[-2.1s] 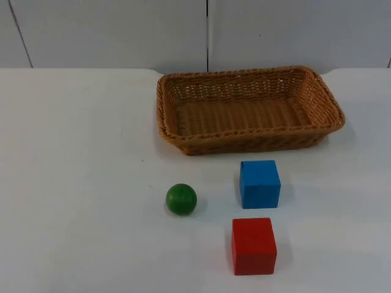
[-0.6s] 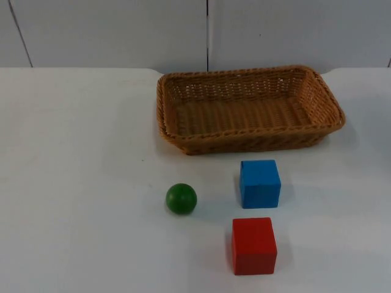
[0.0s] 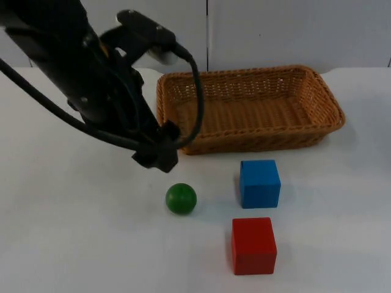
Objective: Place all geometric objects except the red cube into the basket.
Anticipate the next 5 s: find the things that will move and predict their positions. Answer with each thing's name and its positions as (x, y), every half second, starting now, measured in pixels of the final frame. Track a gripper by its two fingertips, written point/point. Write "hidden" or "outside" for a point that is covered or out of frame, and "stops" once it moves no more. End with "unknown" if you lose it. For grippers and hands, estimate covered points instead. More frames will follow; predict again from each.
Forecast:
green ball: (181, 199) (183, 201) (184, 204) (185, 161) (187, 96) hidden (224, 94) (205, 114) (187, 113) stops
left gripper: (167, 171)/(113, 134) (179, 191)/(138, 160) (191, 211)/(163, 186) (197, 176)/(173, 155) (210, 77)/(185, 61) (232, 53)/(208, 39) (253, 96)/(216, 79) (272, 96)/(208, 72) outside outside outside

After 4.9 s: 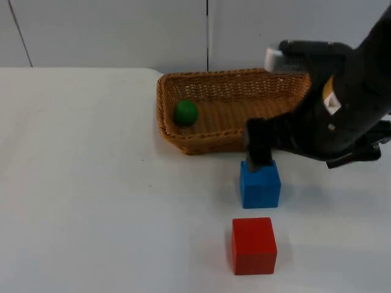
blue cube: (260, 184) (260, 184) (265, 145) (278, 48) (309, 34) (278, 73) (271, 98) (272, 106) stops
right gripper: (252, 171)/(329, 167) (237, 180)/(308, 175) (235, 147)/(298, 141) (251, 48)/(306, 42) (287, 35)/(332, 29) (261, 75)/(298, 67) (244, 91)/(298, 78) (241, 69)/(309, 50) outside outside outside

